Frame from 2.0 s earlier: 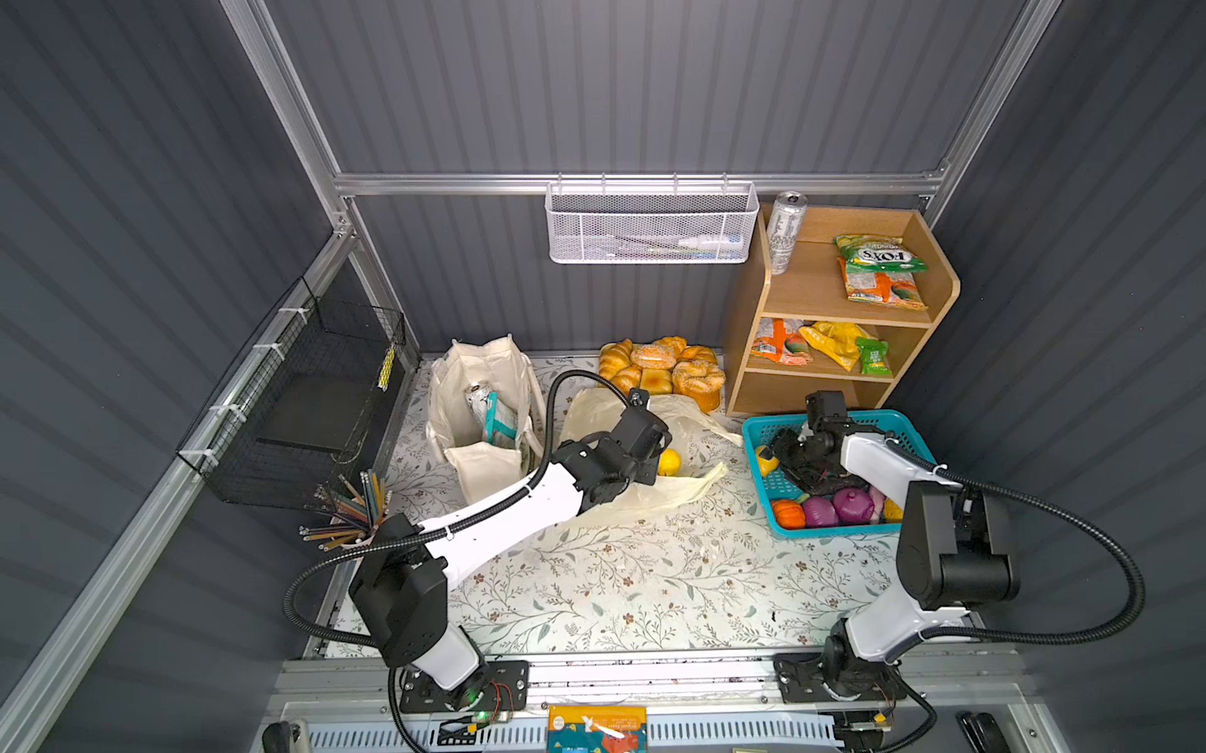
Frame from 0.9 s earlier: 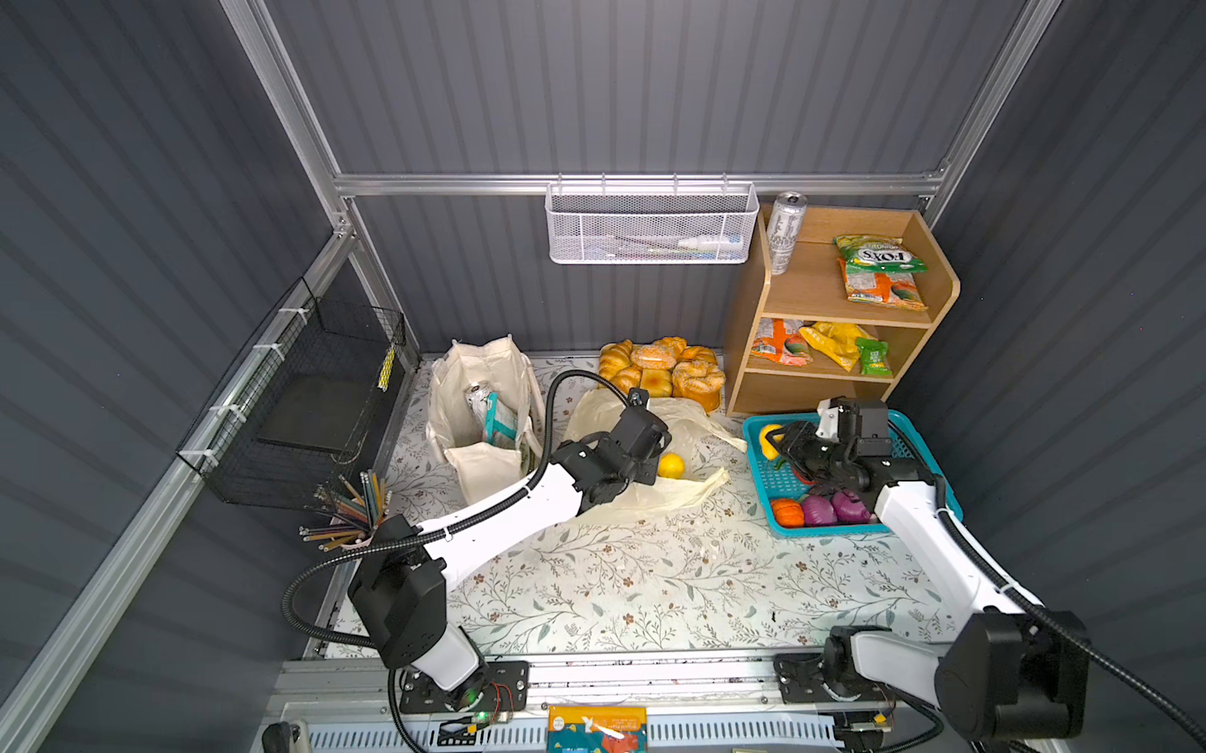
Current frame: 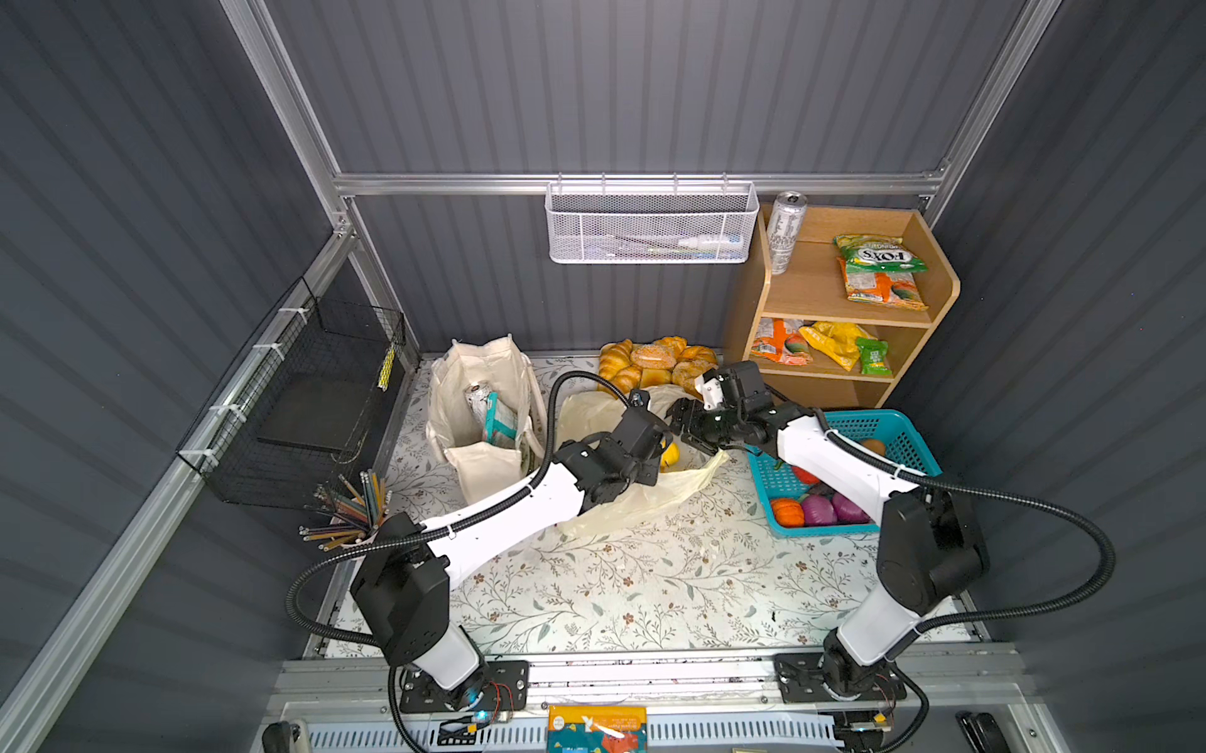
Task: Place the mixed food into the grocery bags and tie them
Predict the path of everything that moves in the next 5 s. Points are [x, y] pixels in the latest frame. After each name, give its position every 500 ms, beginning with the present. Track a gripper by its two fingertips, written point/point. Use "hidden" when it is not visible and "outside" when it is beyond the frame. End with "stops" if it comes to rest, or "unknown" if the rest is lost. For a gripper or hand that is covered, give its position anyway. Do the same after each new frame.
cream plastic bag with orange print: [643, 457] [643, 457] [643, 457] [654, 456] [677, 453] [685, 449] [671, 440] [669, 431] [676, 429] [679, 438] [664, 457]
yellow pear-shaped fruit: hidden hidden hidden hidden hidden [703, 456] [674, 451] [671, 454] [662, 458] [633, 467] [609, 473]
round yellow lemon: [667, 454] [669, 461] [669, 461] [679, 467] [701, 480] [692, 483] [645, 474] [639, 471] hidden hidden hidden
robot's left gripper: [641, 451]/[642, 451] [640, 450]/[641, 450] [639, 451]/[639, 451] [638, 451]/[639, 451] [637, 395]/[650, 397] [586, 389]/[626, 393] [589, 512]/[628, 517] [596, 523]/[638, 525] [618, 525]/[619, 526] [614, 359]/[615, 359] [619, 400]/[620, 400]
robot's right gripper: [656, 422]/[681, 437] [709, 420]/[736, 429] [721, 438]/[756, 438] [716, 424]/[722, 423] [744, 390]/[746, 390] [720, 393]/[721, 395] [719, 363]/[720, 365] [718, 368]/[719, 370] [719, 372]/[720, 374] [751, 364]/[752, 365] [748, 406]/[769, 417]

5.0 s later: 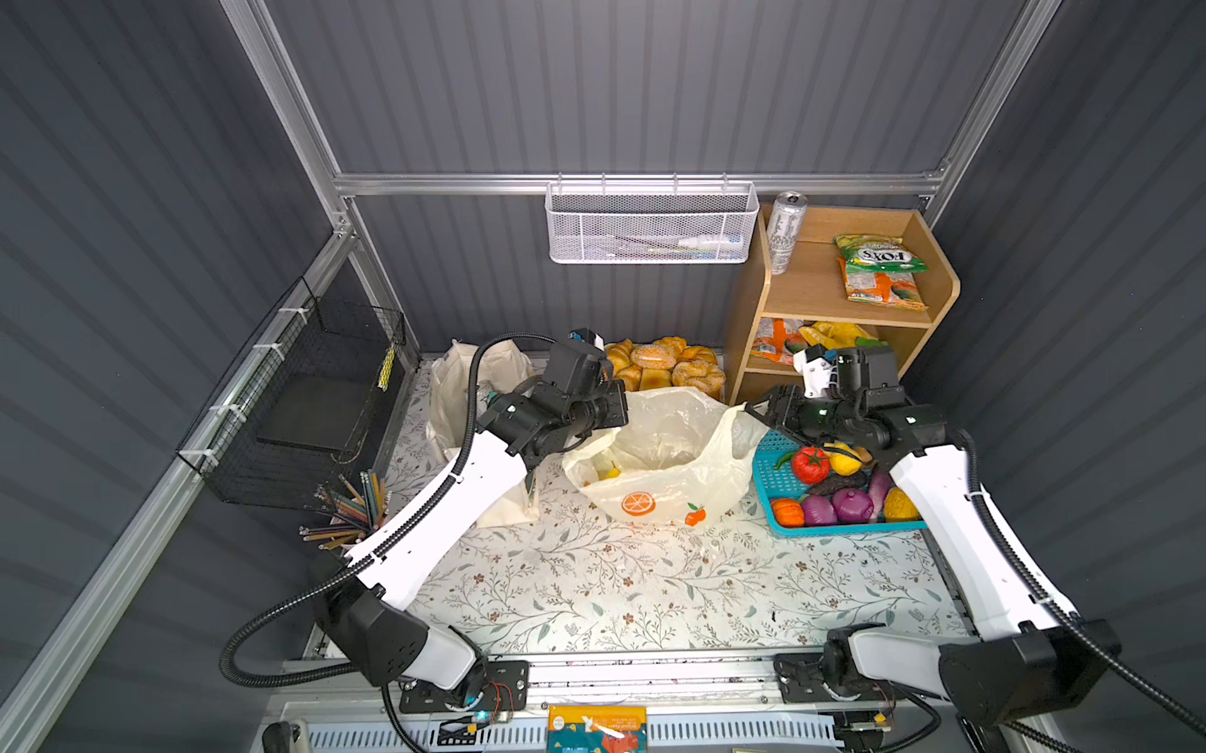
cream plastic bag with orange print: [663, 457] [674, 466] [681, 485] [676, 491] [678, 483] [684, 470] [702, 466] [695, 472] [710, 476] [712, 464] [694, 456]
yellow pear-shaped fruit: [609, 473] [619, 471] [630, 461] [632, 460] hidden hidden hidden hidden hidden hidden hidden
robot's left gripper: [618, 399]/[619, 399] [635, 387]/[636, 387] [634, 386]/[635, 386] [634, 383]/[635, 383] [622, 388]/[646, 378] [564, 353]/[613, 346] [598, 368]/[644, 390] [624, 362]/[665, 400] [657, 381]/[680, 405] [667, 396]/[668, 396] [650, 394]/[651, 394]
robot's right gripper: [746, 407]/[766, 418] [708, 380]/[727, 380] [626, 410]/[645, 410] [617, 414]/[631, 413] [614, 409]/[616, 409] [654, 371]/[656, 371] [666, 354]/[667, 354] [663, 371]/[664, 370] [665, 372]/[666, 372] [666, 367]/[672, 366] [694, 357]/[717, 346]

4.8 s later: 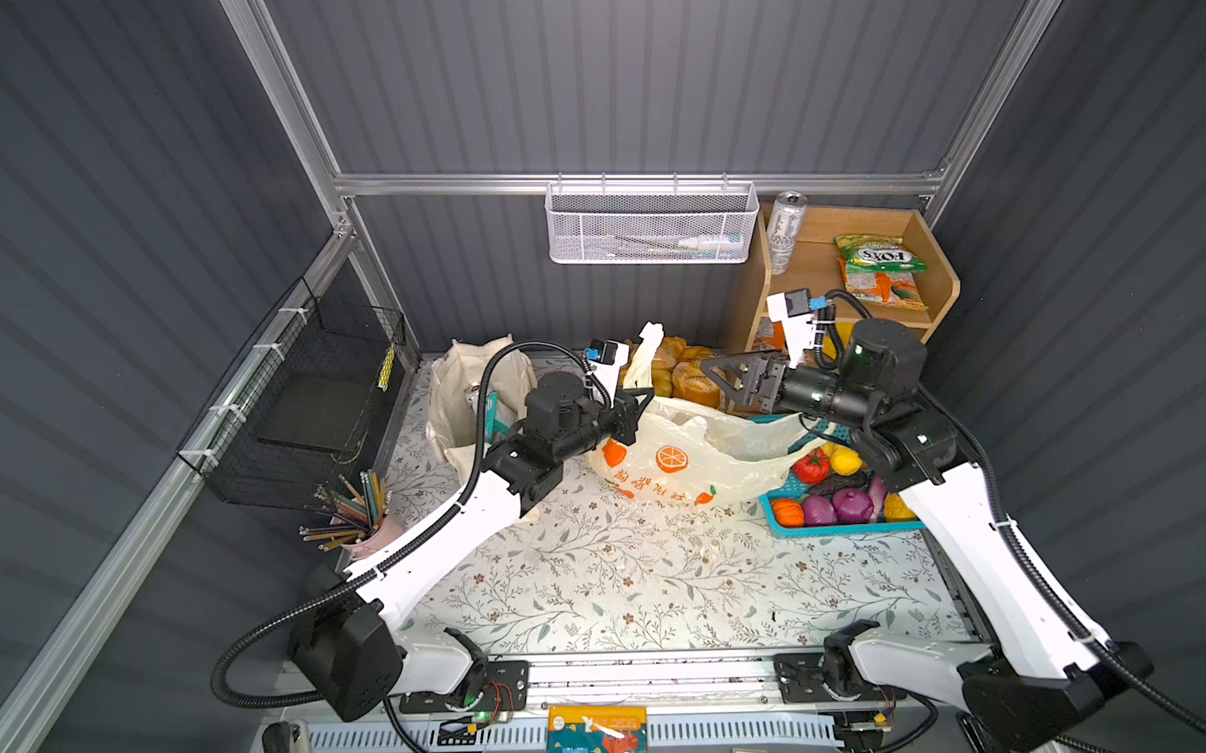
cream plastic bag with orange print: [693, 452] [695, 465] [694, 468] [688, 465] [676, 460] [665, 451] [665, 442] stops
robot's left gripper: [653, 392]/[654, 392] [654, 402]/[655, 402] [658, 409]/[658, 409] [659, 410]/[660, 410] [626, 390]/[660, 419] [669, 387]/[685, 401] [660, 400]/[681, 414] [670, 392]/[670, 392] [665, 410]/[666, 410] [661, 418]/[662, 419] [639, 413]/[639, 413]
robot's right gripper: [702, 364]/[721, 360] [652, 345]/[672, 333] [647, 342]/[658, 335] [640, 341]/[641, 341] [666, 340]/[667, 340] [662, 350]/[663, 350] [663, 350]/[664, 350] [679, 344]/[686, 342] [778, 338]/[807, 349] [773, 359]/[801, 369] [777, 341]/[778, 342]

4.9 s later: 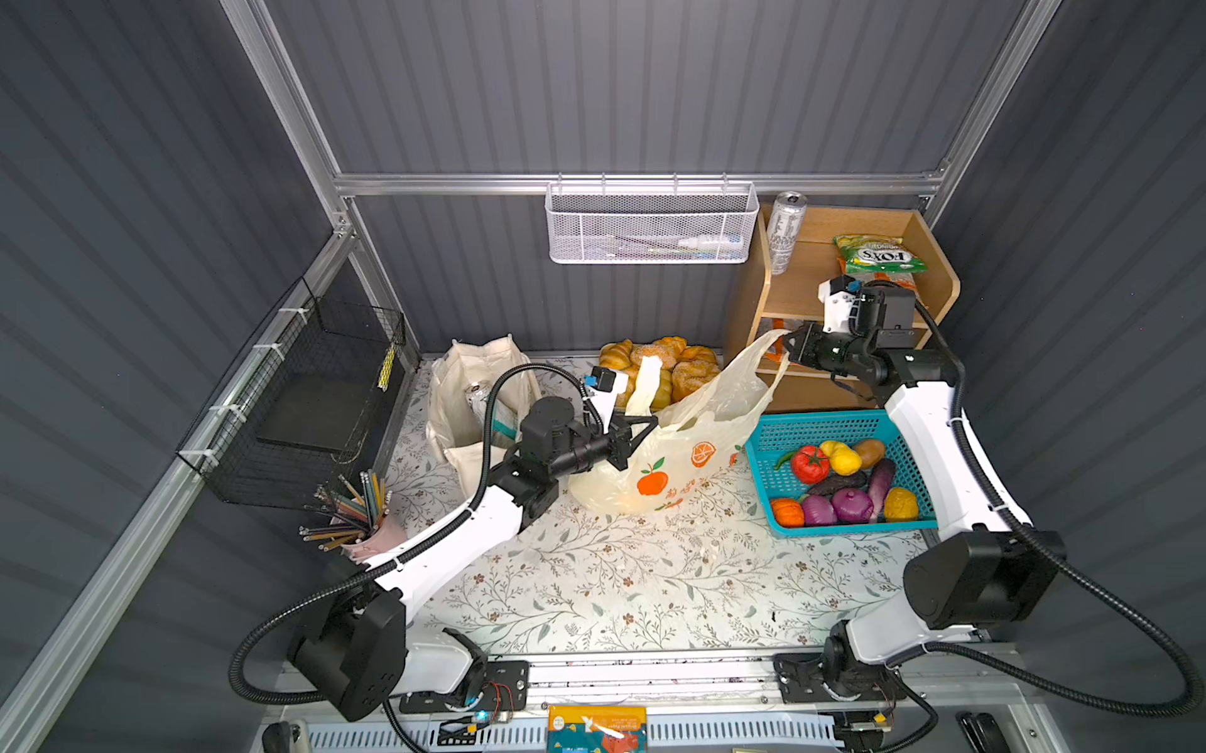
cream plastic bag with orange print: [675, 439] [673, 453] [672, 468] [671, 477] [673, 479] [674, 481] [673, 483] [669, 485] [665, 487] [663, 483] [667, 474]
robot's left gripper: [655, 420]/[655, 420] [619, 374]/[620, 374] [649, 395]/[650, 395] [679, 432]/[680, 433] [680, 440]/[683, 445] [681, 432]/[686, 440] [666, 440]/[670, 449] [666, 441]/[670, 452] [665, 448]/[666, 451] [665, 444]/[665, 445] [666, 439]/[666, 440]
robot's right gripper: [783, 339]/[785, 340] [723, 375]/[725, 374] [682, 384]/[684, 382] [670, 392]/[672, 390] [673, 396]/[675, 395] [664, 402]/[666, 401] [659, 408]/[660, 407] [642, 425]/[643, 424] [633, 423]/[635, 422] [668, 418]/[694, 403] [664, 396]/[682, 393]

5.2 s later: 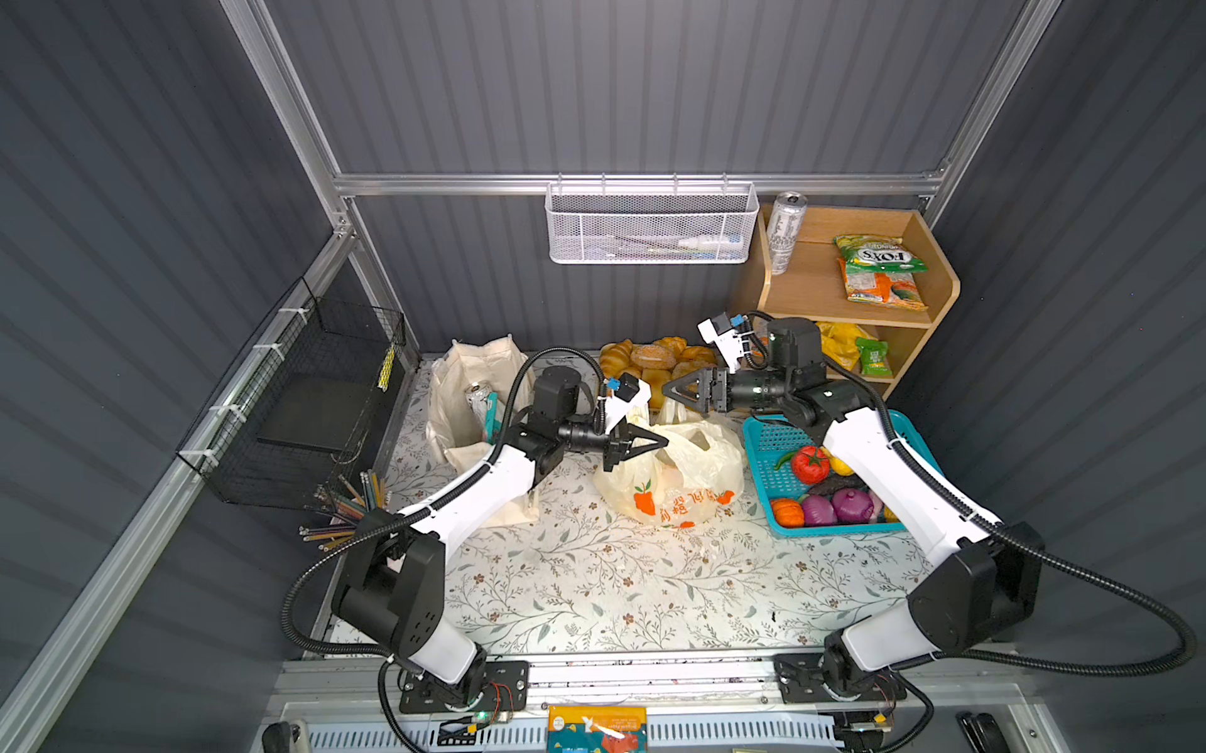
robot's left gripper: [667, 441]/[667, 442] [668, 444]/[668, 445] [669, 444]/[669, 445] [670, 442]/[670, 443] [669, 429]/[670, 433] [669, 424]/[671, 428] [622, 411]/[639, 429] [652, 403]/[670, 422] [674, 385]/[675, 387] [640, 426]/[640, 426] [635, 392]/[636, 393]
robot's right gripper: [663, 389]/[677, 387] [644, 383]/[653, 383] [634, 386]/[639, 387] [641, 385]/[641, 386] [673, 375]/[674, 375] [677, 391]/[678, 392] [678, 382]/[679, 383] [677, 379]/[678, 379] [677, 379]/[678, 379] [688, 373]/[689, 373] [674, 420]/[675, 420]

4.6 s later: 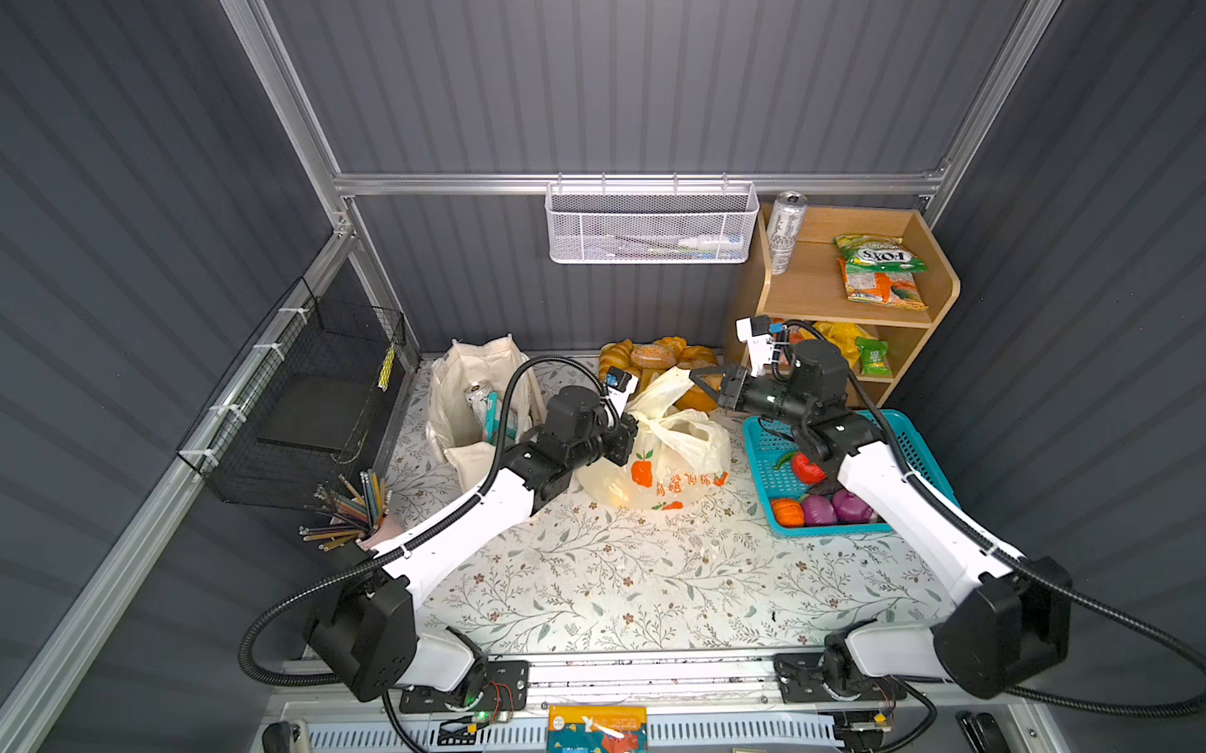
cream plastic bag with orange print: [656, 454] [659, 457] [663, 460] [665, 462] [667, 458] [669, 456] [669, 456] [671, 461] [684, 463] [679, 460] [660, 449]
robot's left gripper: [635, 419]/[636, 419] [636, 391]/[637, 391] [633, 389]/[634, 389] [635, 397]/[638, 397] [590, 388]/[637, 395] [597, 390]/[635, 420] [619, 378]/[649, 415] [630, 369]/[652, 412] [661, 355]/[674, 402] [665, 389]/[665, 389] [647, 364]/[648, 364]
robot's right gripper: [690, 374]/[691, 374] [671, 422]/[672, 422] [687, 376]/[688, 376] [672, 406]/[673, 406] [674, 407]/[675, 407] [687, 386]/[687, 386] [686, 387]/[687, 387] [686, 392]/[687, 392] [688, 392]/[688, 392] [703, 401]/[719, 403] [676, 460]/[710, 446]

